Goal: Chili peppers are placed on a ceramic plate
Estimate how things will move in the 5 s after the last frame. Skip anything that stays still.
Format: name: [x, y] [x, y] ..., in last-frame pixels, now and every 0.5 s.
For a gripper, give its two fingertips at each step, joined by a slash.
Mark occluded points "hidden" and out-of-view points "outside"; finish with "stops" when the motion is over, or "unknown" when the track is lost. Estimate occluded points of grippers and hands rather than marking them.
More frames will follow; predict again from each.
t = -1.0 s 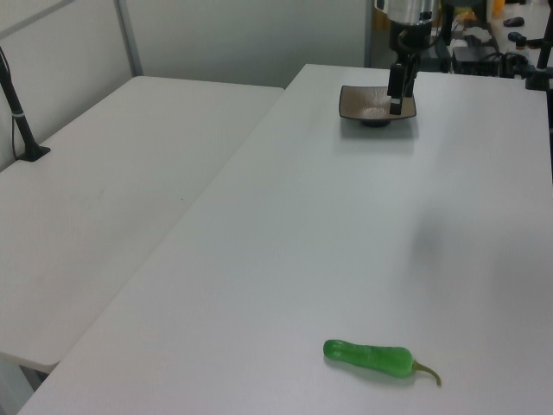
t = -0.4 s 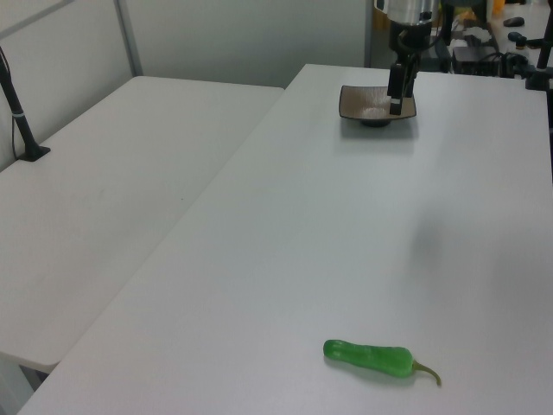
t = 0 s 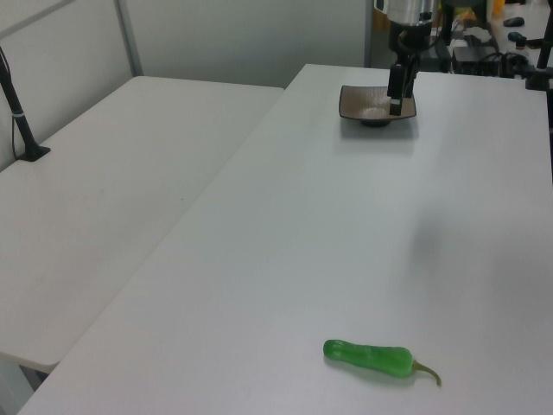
green chili pepper: [374, 359] [374, 359] [374, 359] [374, 359] [374, 359] [374, 358] [374, 356] [377, 343] [359, 240] [350, 153] [350, 91]
gripper: [406, 99]/[395, 116] [405, 101]/[395, 118] [399, 128]/[389, 146] [382, 199]/[375, 223] [374, 277]/[371, 306] [378, 324]/[374, 358] [377, 351]/[377, 370] [380, 342]/[380, 357] [368, 252]/[369, 265] [352, 151]/[350, 161] [352, 90]/[347, 96]

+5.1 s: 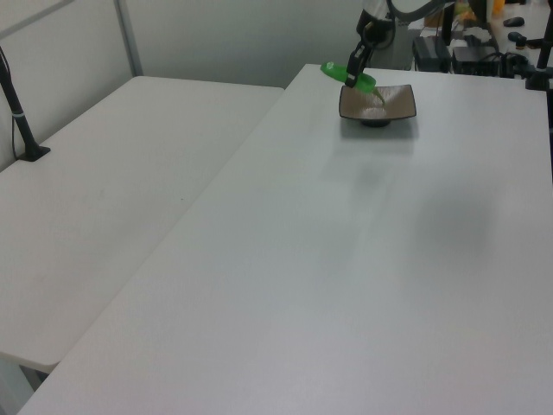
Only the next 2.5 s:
green chili pepper: [351, 79] [366, 69] [377, 98] [380, 110] stops
gripper: [355, 82]/[350, 88] [369, 72]/[363, 75] [379, 77]/[369, 82] [385, 73]/[369, 80] [409, 73]/[396, 78] [411, 59]/[400, 70]

